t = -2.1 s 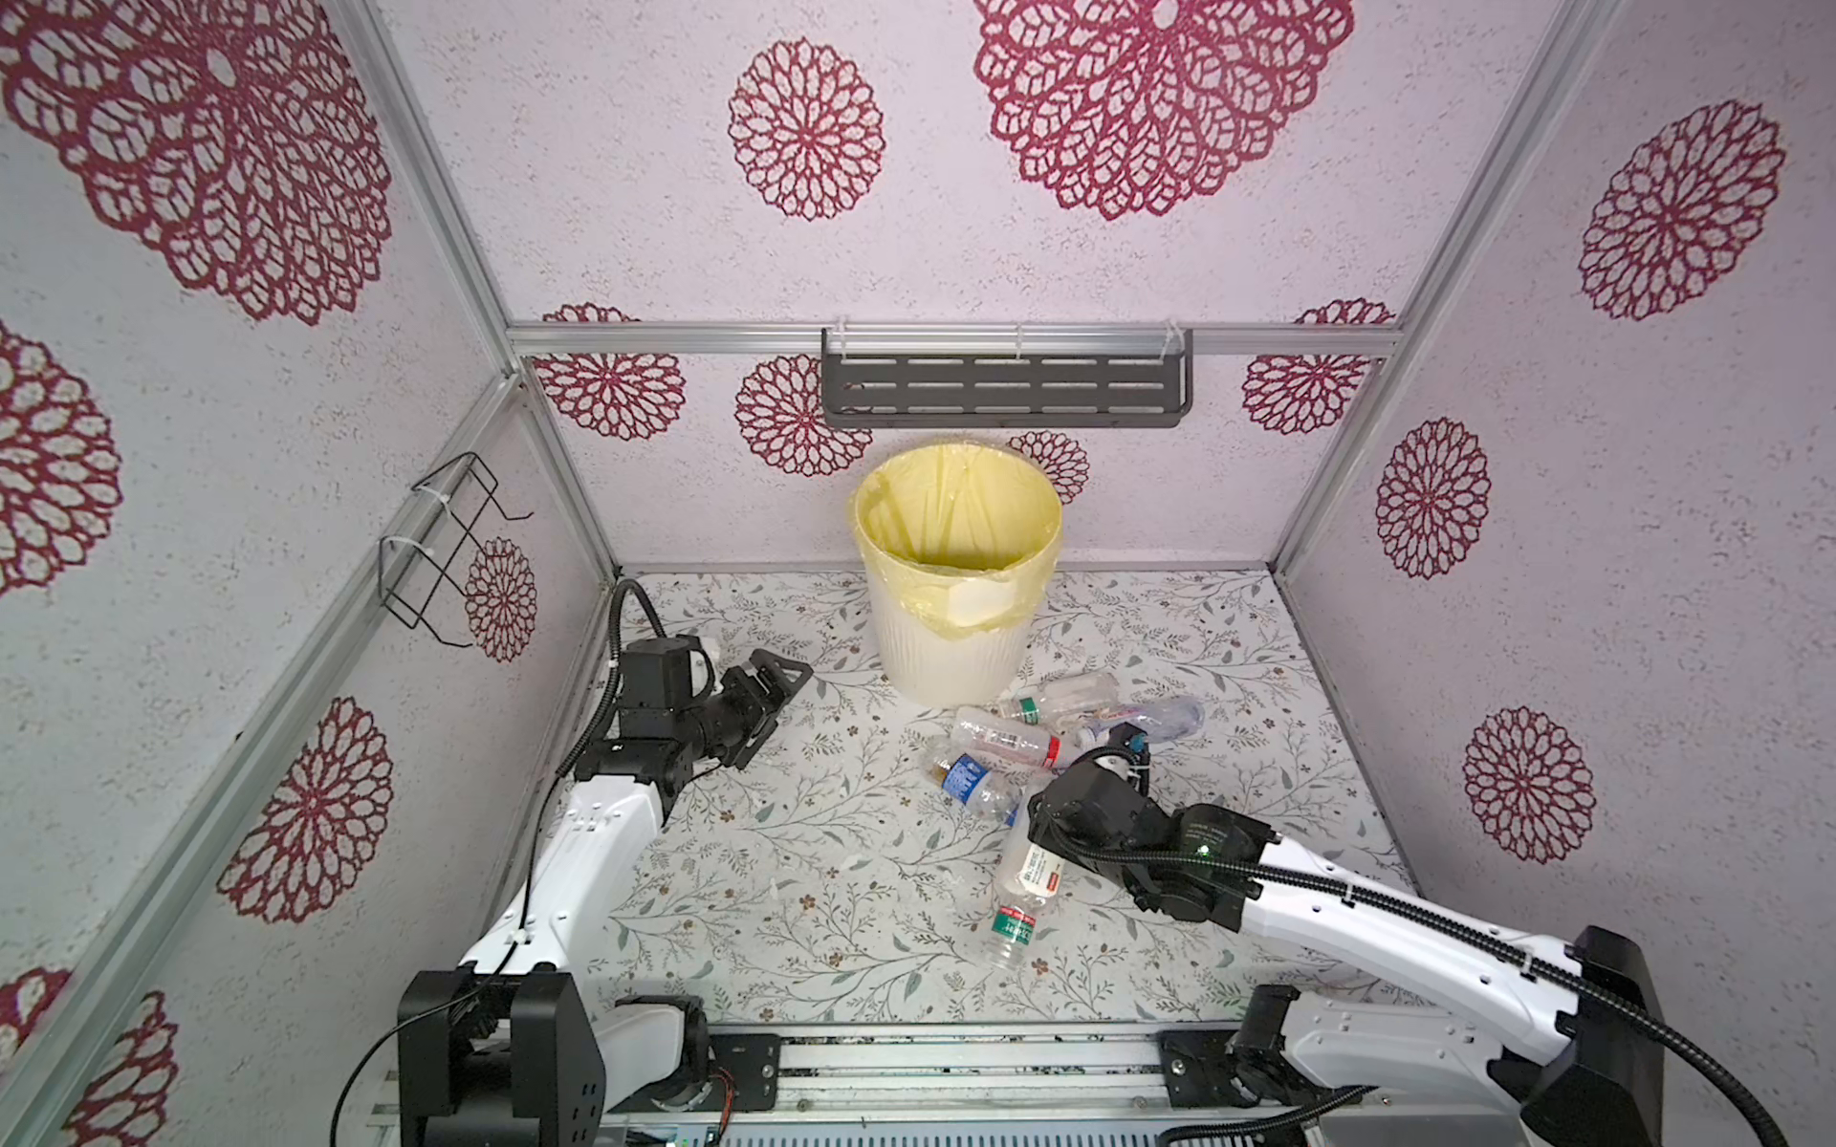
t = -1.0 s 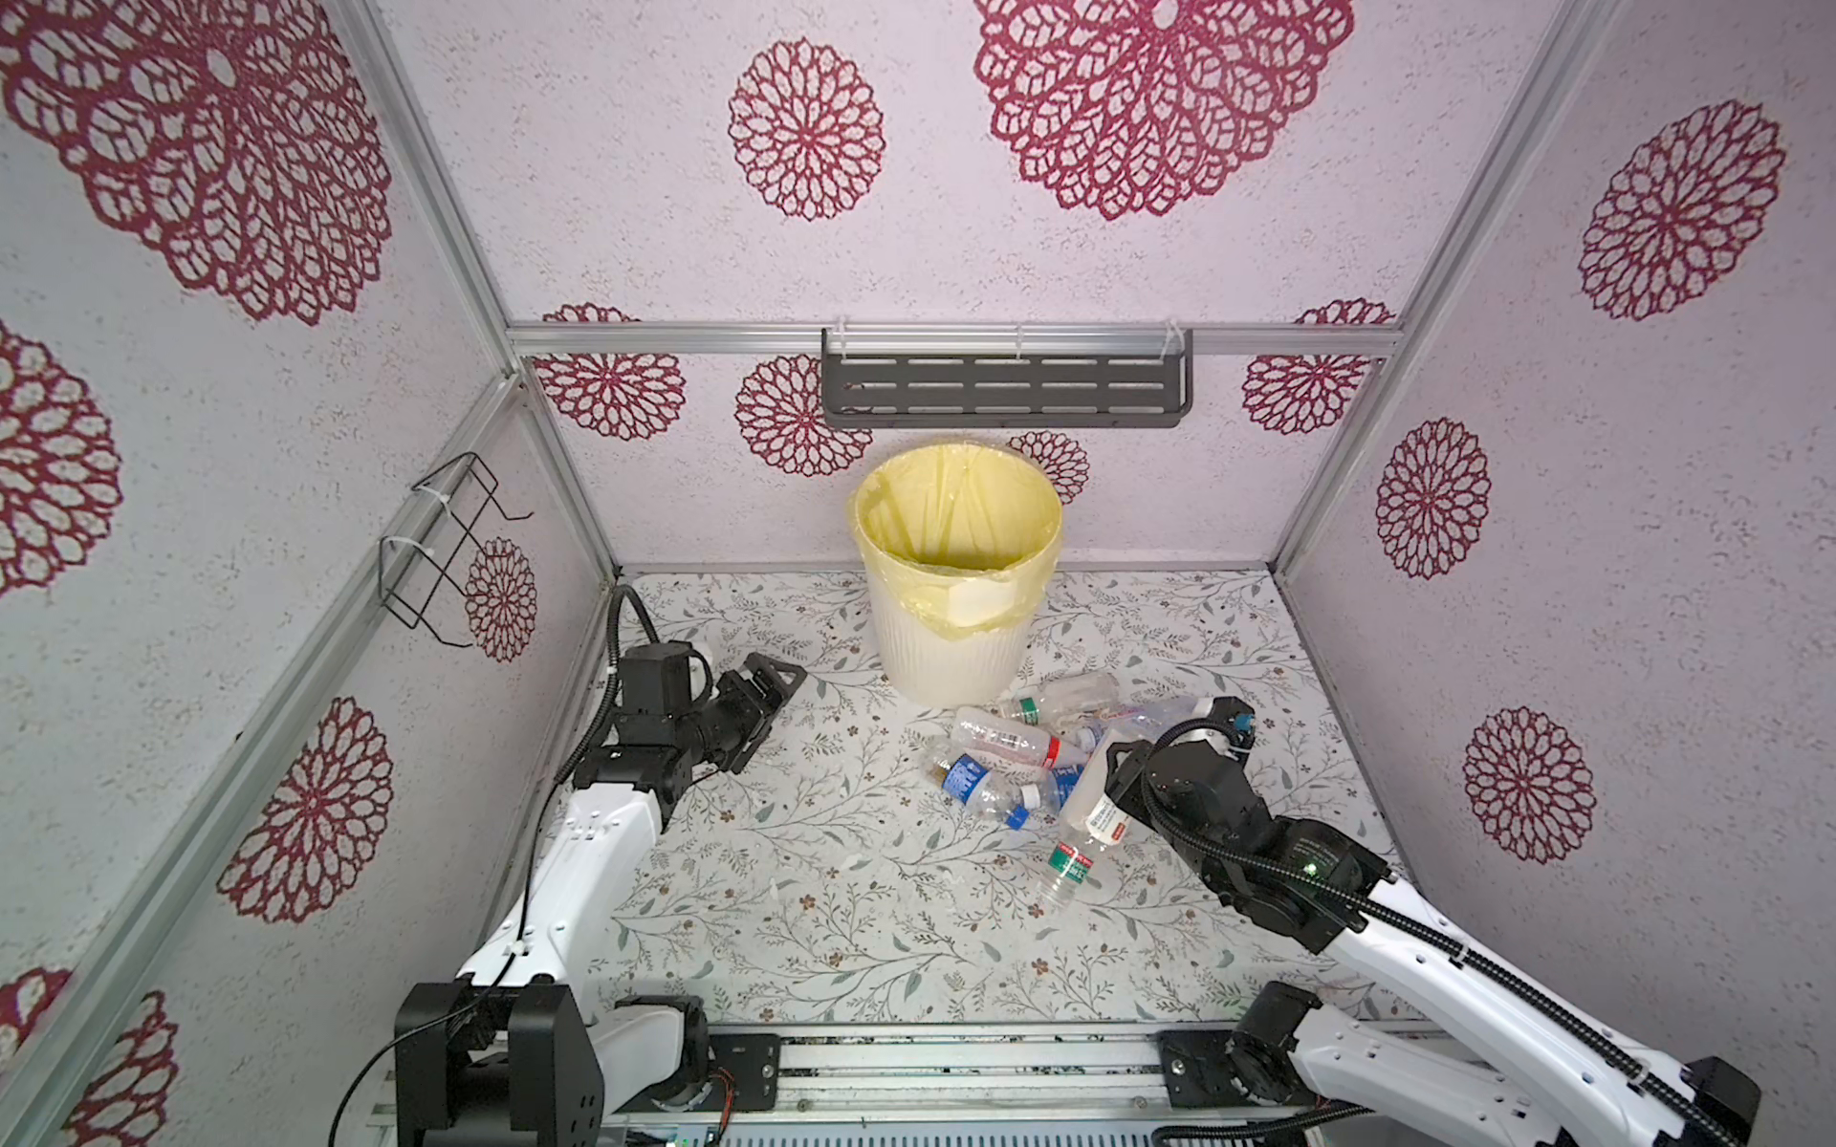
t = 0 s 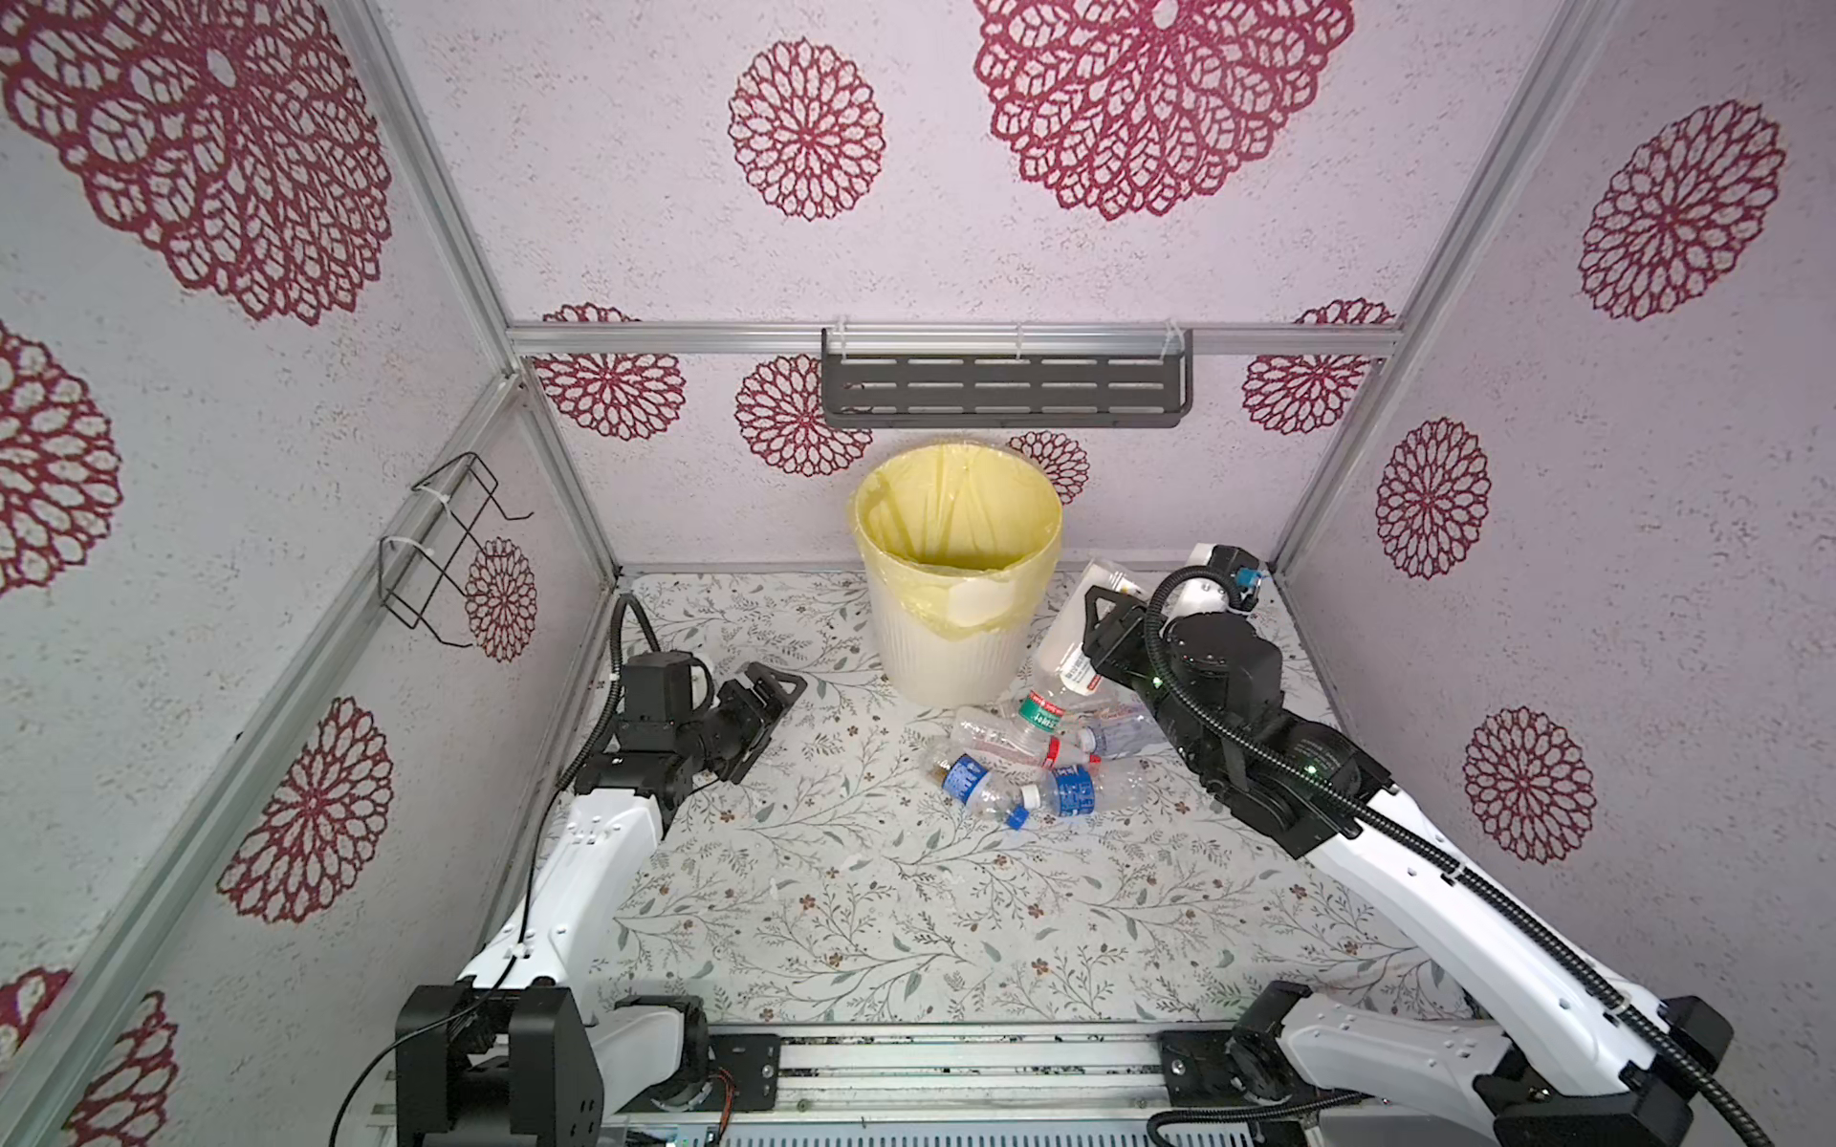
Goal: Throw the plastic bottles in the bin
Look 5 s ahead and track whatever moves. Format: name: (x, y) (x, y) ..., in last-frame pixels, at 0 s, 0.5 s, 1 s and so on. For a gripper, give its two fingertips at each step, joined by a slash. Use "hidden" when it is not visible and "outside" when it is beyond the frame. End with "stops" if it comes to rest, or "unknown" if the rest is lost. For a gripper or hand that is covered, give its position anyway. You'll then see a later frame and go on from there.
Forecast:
white-label bottle with green band: (1070, 648) (1007, 564) (934, 520) (915, 539) stops
robot's left gripper: (768, 735)/(803, 682) (772, 749)/(806, 696) (771, 750)/(804, 698) (772, 752)/(804, 699) (755, 764)/(789, 707) (772, 784)/(805, 725) (812, 801)/(849, 740) (846, 802)/(884, 743) (896, 805)/(937, 752) (937, 806)/(982, 757) (942, 805)/(983, 762)
robot's right gripper: (1094, 590)/(1131, 610) (1041, 436)/(1085, 465) (981, 440)/(1048, 473) (1046, 483)/(1114, 513) (1065, 609)/(1133, 632) (1086, 686)/(1156, 711) (1109, 736)/(1179, 765) (1119, 754)/(1189, 787) stops

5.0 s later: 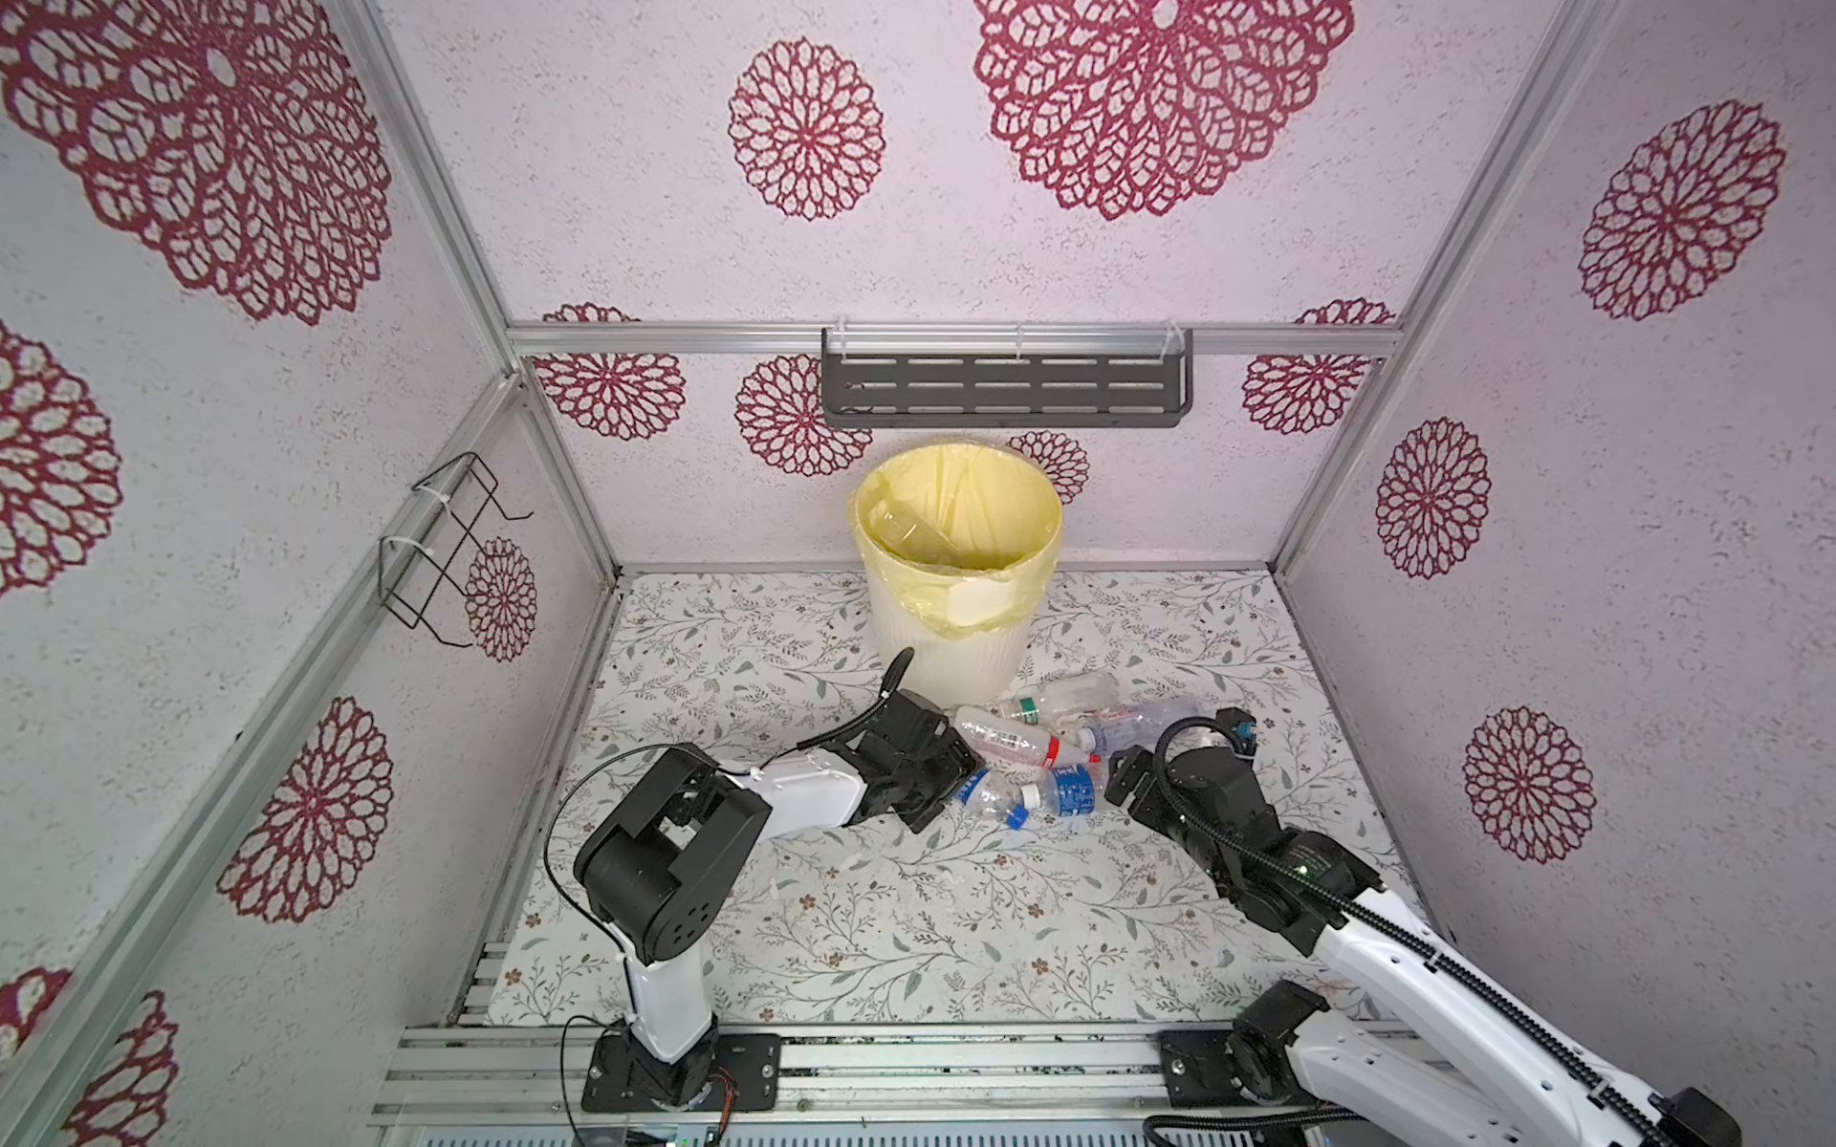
blue-label bottle with blue cap: (978, 789) (974, 791) (961, 801) (928, 796) (890, 786) (842, 749) (795, 688) (791, 601) (854, 471) (995, 549) (970, 564)
robot's left gripper: (942, 805)/(983, 762) (953, 794)/(978, 767) (944, 805)/(968, 779) (912, 819)/(934, 793) (876, 798)/(899, 772) (819, 747)/(841, 720) (778, 695)/(797, 666) (728, 632)/(745, 602) (799, 505)/(817, 473) (863, 446)/(902, 391) (813, 461)/(854, 411)
robot's right gripper: (1114, 758)/(1181, 793) (1114, 759)/(1180, 795) (1114, 760)/(1181, 796) (1112, 761)/(1178, 798) (1116, 759)/(1181, 798) (1121, 766)/(1187, 806) (1120, 766)/(1185, 807) (1125, 764)/(1189, 806) (1135, 764)/(1199, 807) (1148, 768)/(1209, 813) (1147, 779)/(1207, 826)

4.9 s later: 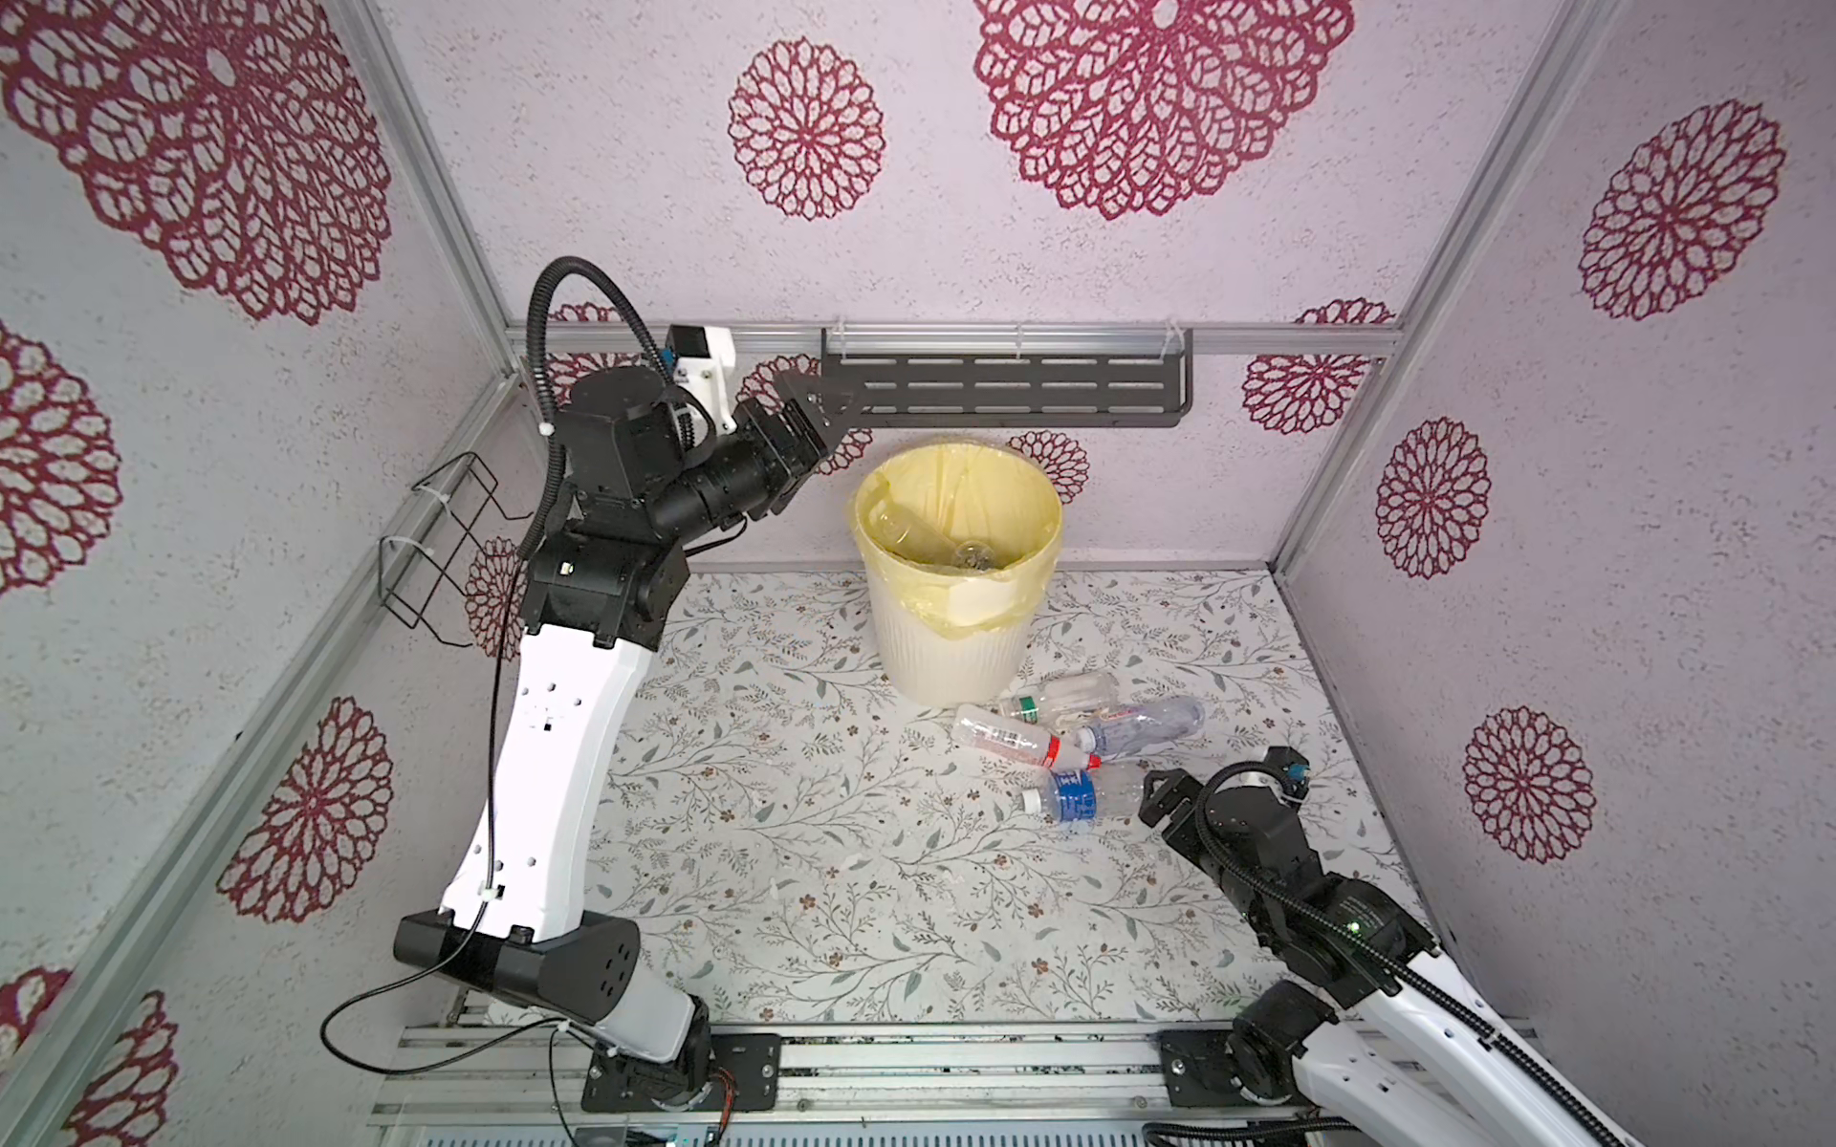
blue-label bottle with white cap: (1082, 800) (1082, 800) (1082, 800) (1082, 800) (1082, 800) (1082, 800) (1082, 800) (1084, 803) (1095, 820) (1104, 841) (1102, 843)
robot's left gripper: (821, 440)/(862, 389) (775, 548)/(816, 499) (766, 606)/(812, 563) (754, 685)/(802, 643) (764, 734)/(810, 689) (768, 760)/(813, 714) (778, 763)/(822, 717) stops
robot's right gripper: (1149, 778)/(1209, 824) (1141, 790)/(1201, 839) (1138, 799)/(1197, 851) (1148, 794)/(1202, 851) (1131, 815)/(1188, 873) (1117, 779)/(1164, 843) (1097, 758)/(1138, 823) (1087, 764)/(1123, 822) (1099, 785)/(1121, 828) (1103, 811)/(1127, 849) (1098, 805)/(1124, 838)

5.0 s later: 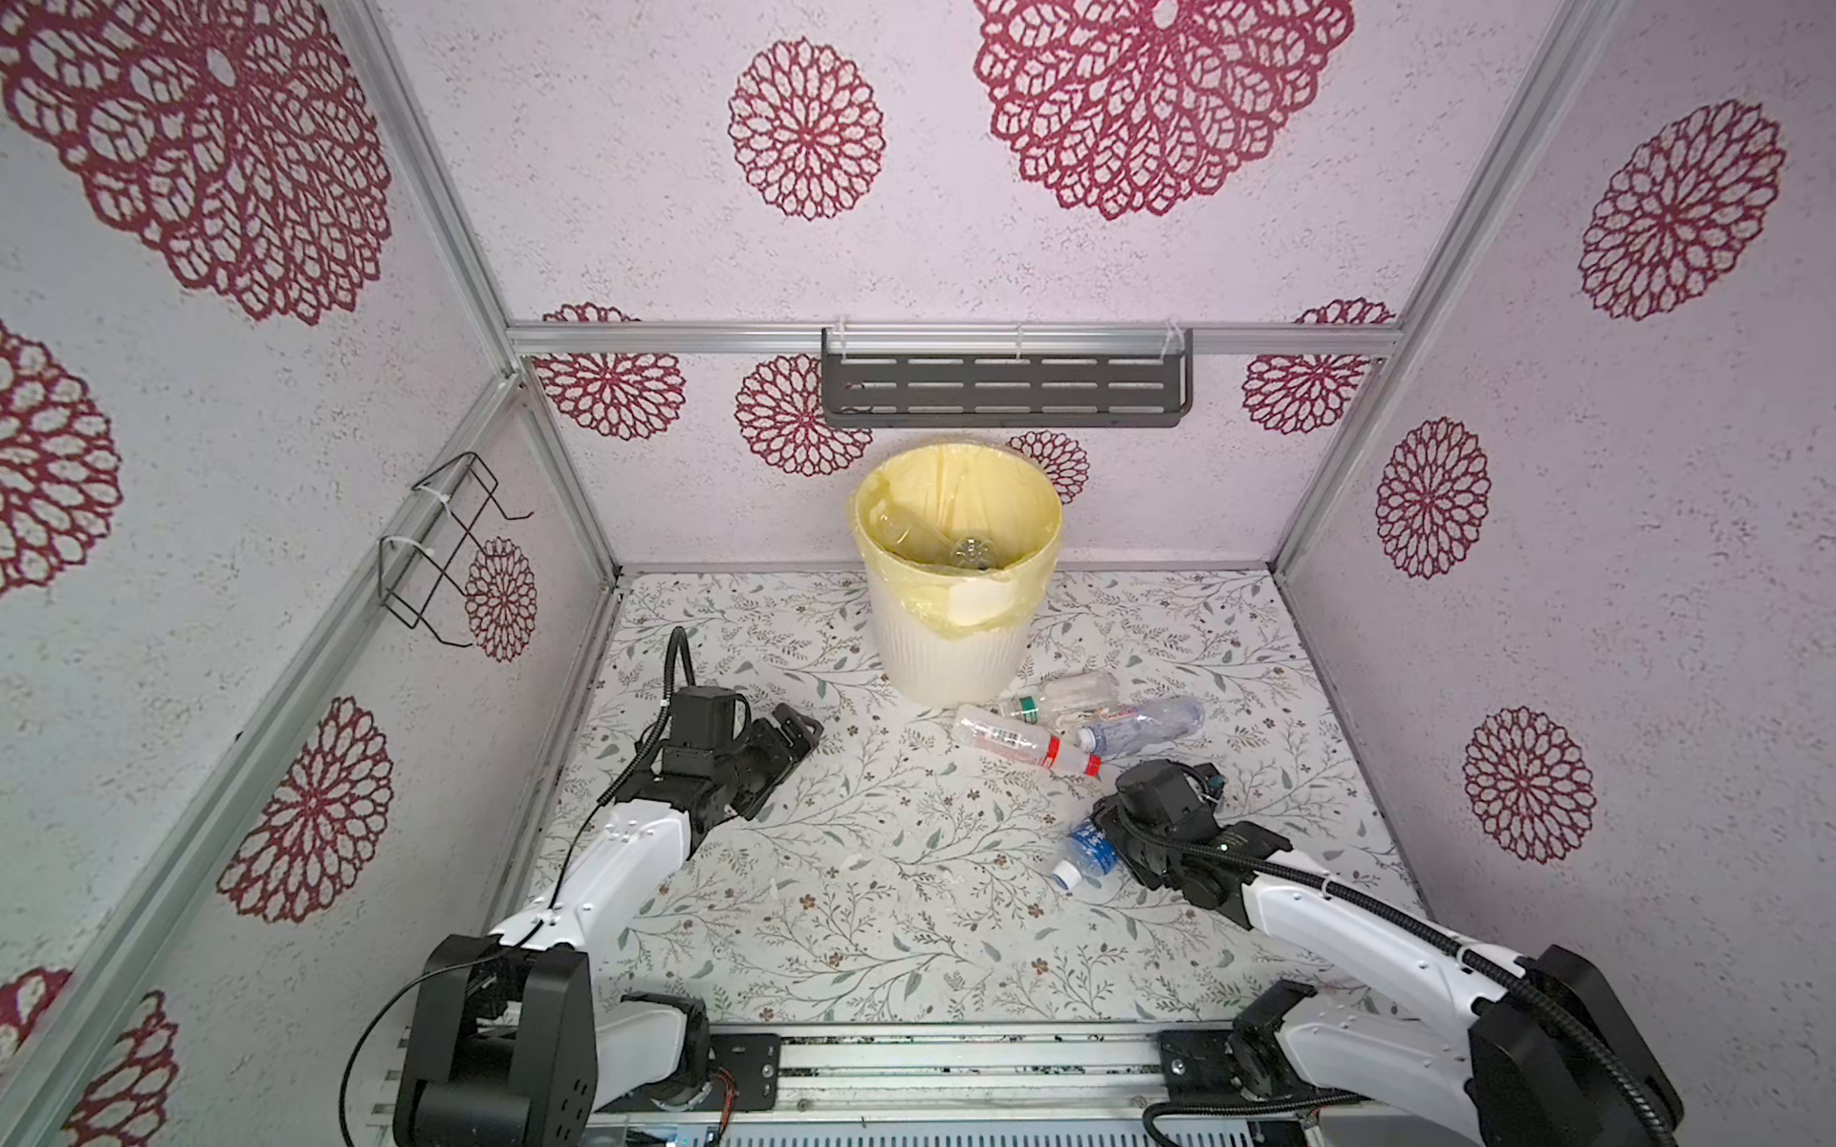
blue-label bottle with white cap: (1102, 843) (1106, 803) (1110, 759) (1106, 695) (1078, 608) (1021, 541) (988, 543) stops
robot's left gripper: (779, 777)/(822, 728) (783, 763)/(826, 715) (787, 760)/(829, 711) (789, 751)/(829, 702) (790, 746)/(830, 697) (793, 751)/(833, 701) (788, 757)/(830, 707) (791, 759)/(834, 709) (797, 800)/(839, 743) (844, 782)/(883, 721) (899, 753)/(939, 693)
robot's right gripper: (1098, 805)/(1124, 838) (1106, 783)/(1130, 815) (1117, 717)/(1140, 746) (1100, 627)/(1126, 650) (1107, 603)/(1135, 621) (964, 388)/(1026, 423) (1011, 471)/(1075, 502) (1103, 635)/(1168, 664) (1086, 742)/(1155, 758) (1092, 771)/(1162, 779) (1110, 784)/(1180, 797)

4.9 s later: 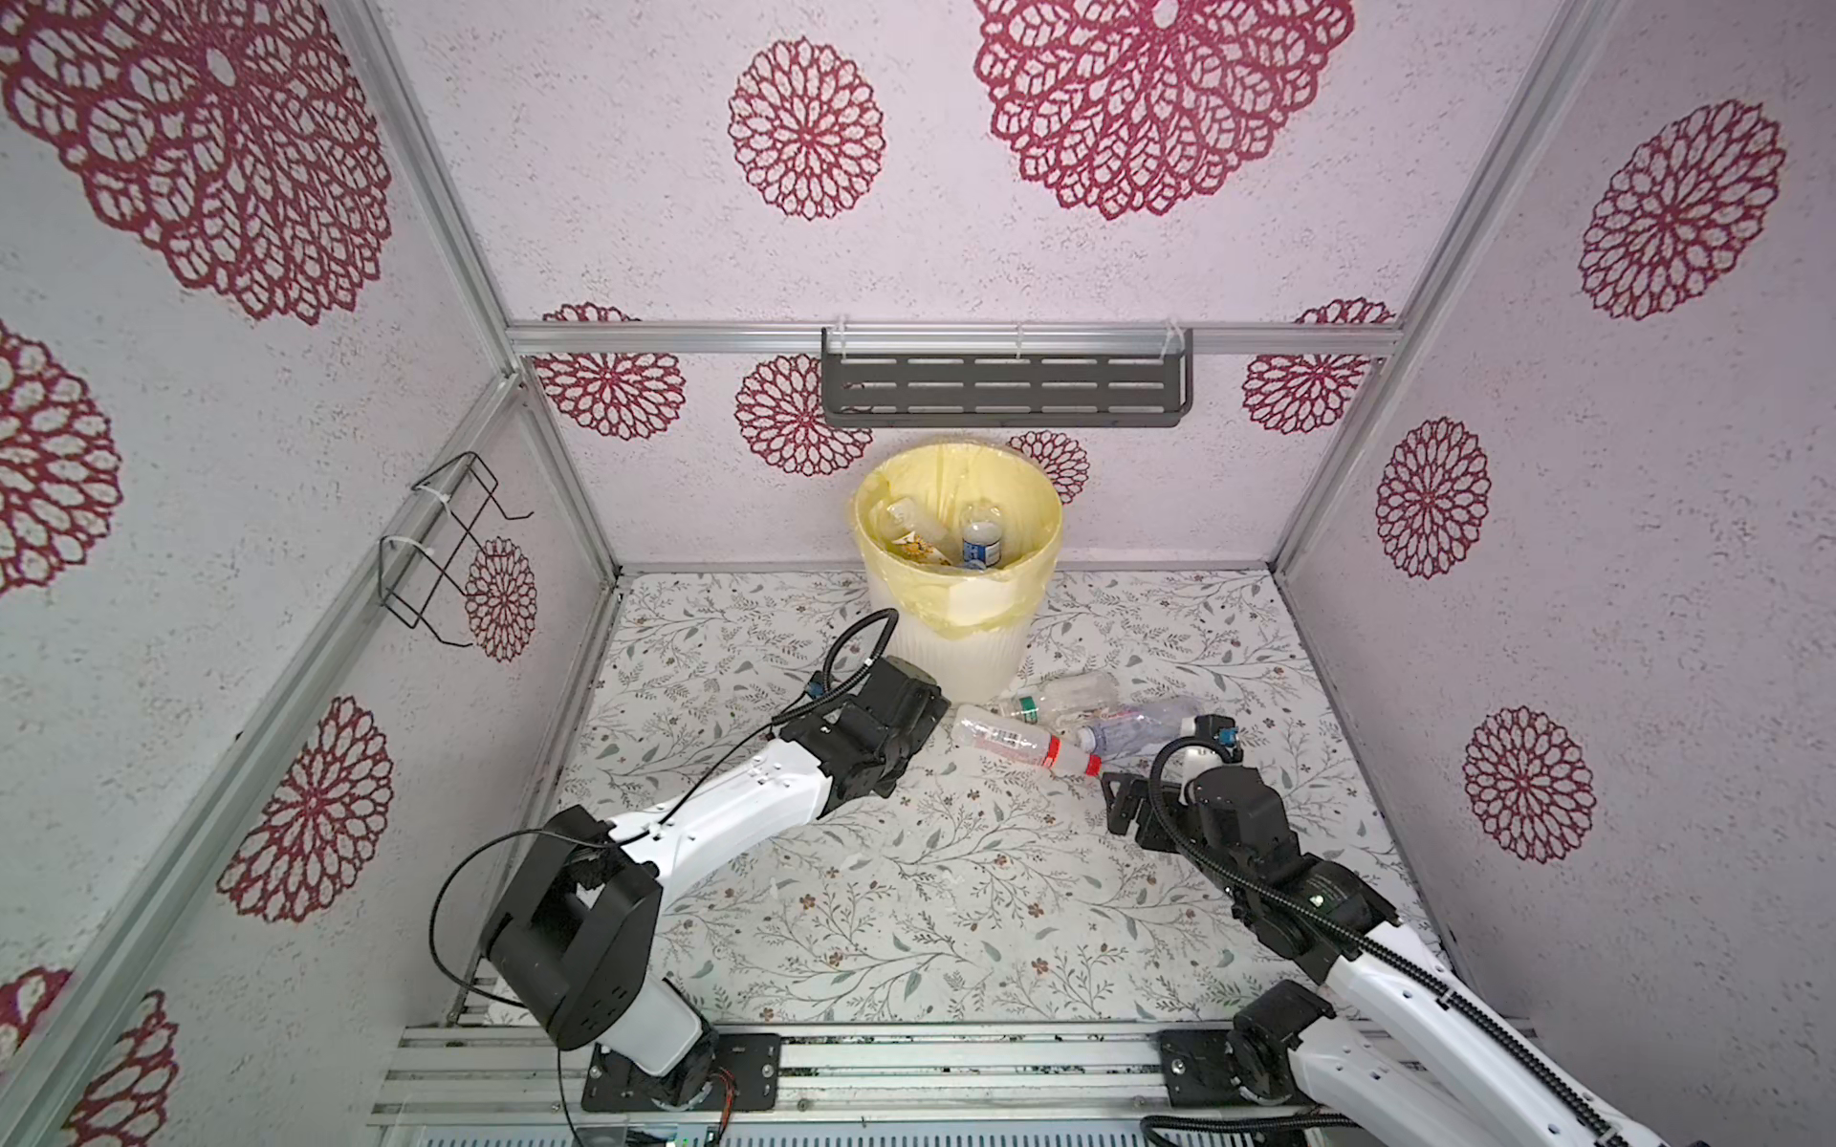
clear bottle with red cap: (1021, 743) (1021, 743) (1024, 745) (1026, 746) (1030, 746) (1030, 747) (1027, 752) (1012, 760) (976, 760) (923, 716) (868, 650)
robot's left gripper: (891, 757)/(931, 696) (918, 747)/(958, 688) (940, 761)/(975, 706) (957, 774)/(989, 722) (969, 763)/(998, 711) (974, 751)/(997, 706) (974, 749)/(991, 716) (956, 765)/(972, 735) (918, 763)/(939, 735) (851, 710)/(872, 681) (782, 637)/(804, 604)
robot's right gripper: (1105, 779)/(1175, 791) (1138, 793)/(1206, 817) (1164, 797)/(1230, 829) (1165, 806)/(1231, 838) (1164, 810)/(1230, 843) (1162, 812)/(1228, 845) (1162, 812)/(1228, 845) (1164, 810)/(1229, 845) (1160, 820)/(1225, 857) stops

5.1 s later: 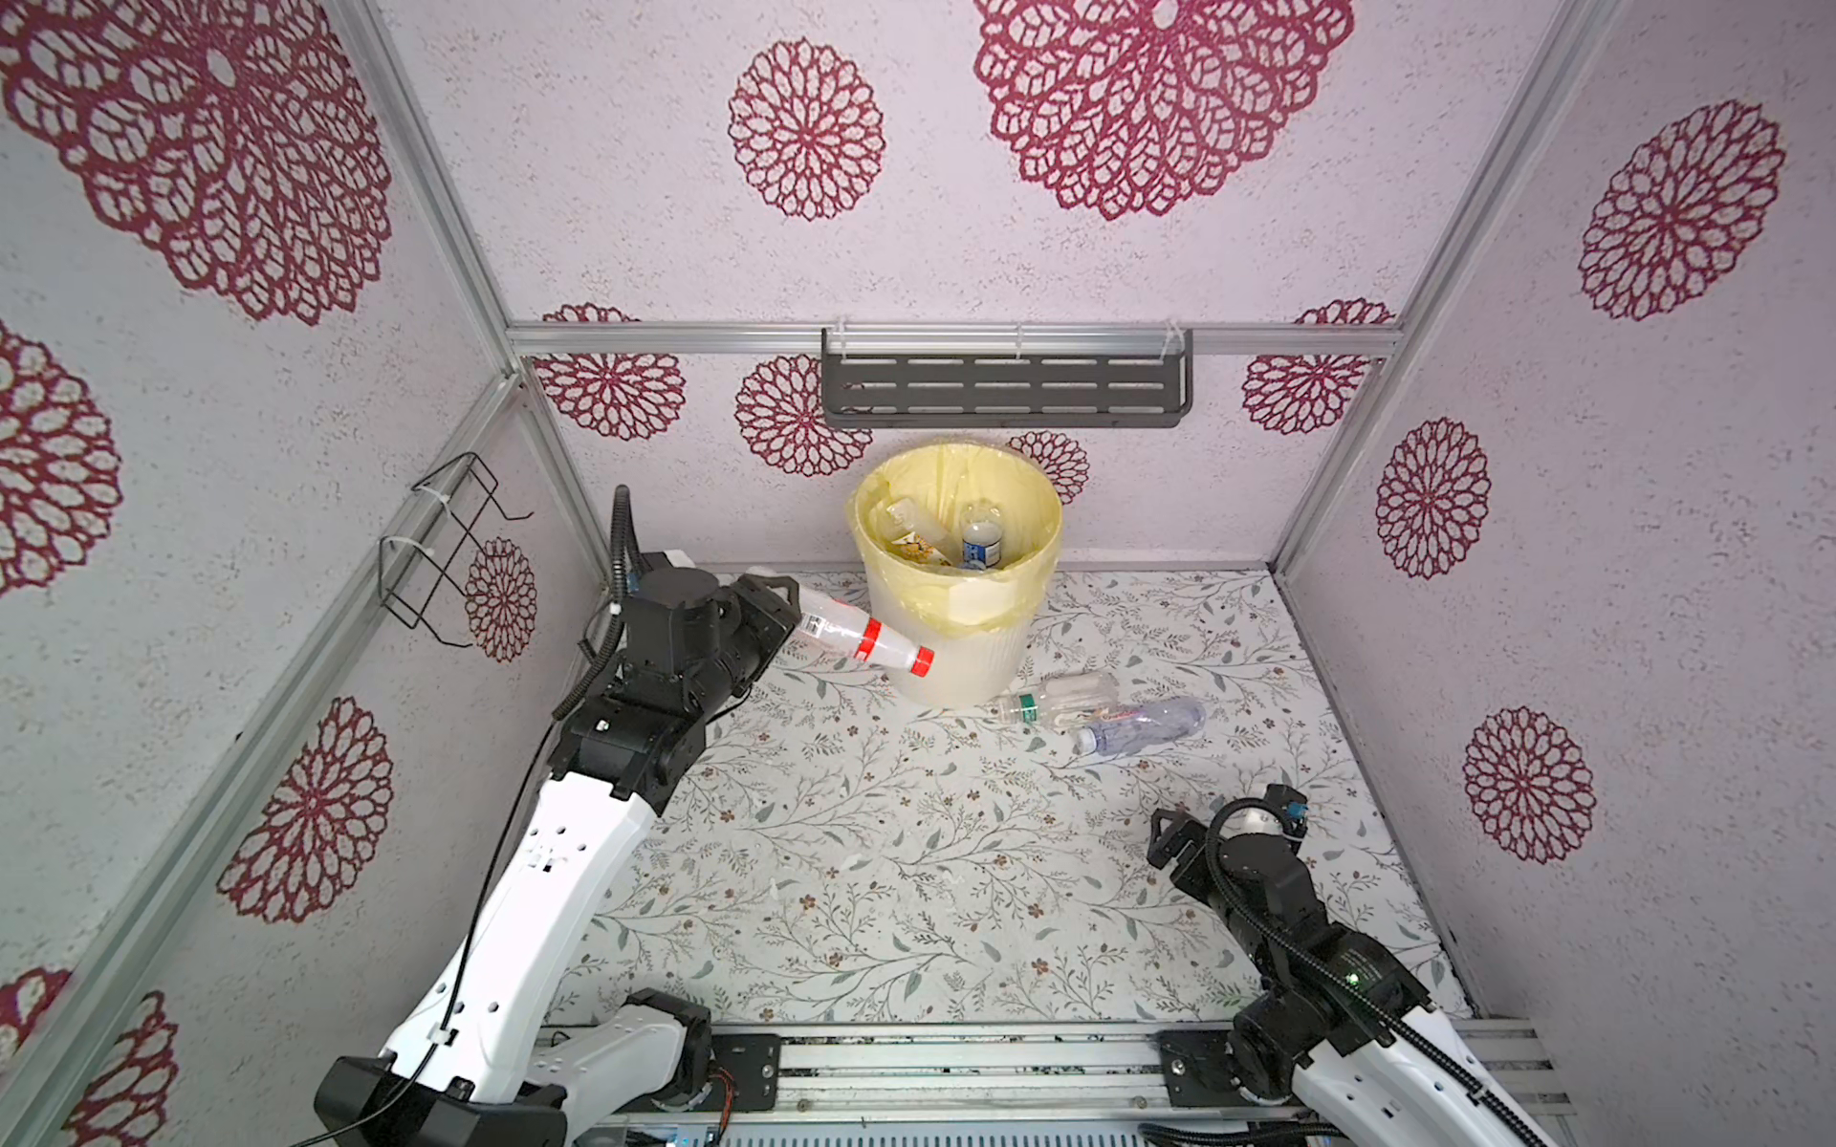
clear bottle with red cap: (855, 631) (840, 585) (885, 502) (944, 495) (978, 527) (962, 529) (938, 541) stops
robot's left gripper: (769, 616)/(791, 582) (742, 552)/(765, 518) (786, 482)/(812, 448) (870, 463)/(916, 412) (814, 391)/(860, 334) (815, 509)/(869, 464) (787, 574)/(846, 534) (767, 637)/(831, 600) (790, 708)/(859, 682) (807, 705)/(875, 690) (830, 720)/(891, 705)
robot's right gripper: (1155, 817)/(1218, 855) (1157, 818)/(1222, 856) (1158, 818)/(1222, 856) (1165, 820)/(1229, 859) (1165, 823)/(1229, 863) (1151, 830)/(1219, 869) (1141, 815)/(1209, 853) (1127, 802)/(1195, 838) (1115, 783)/(1182, 818) (1133, 756)/(1192, 804) (1129, 721)/(1176, 777)

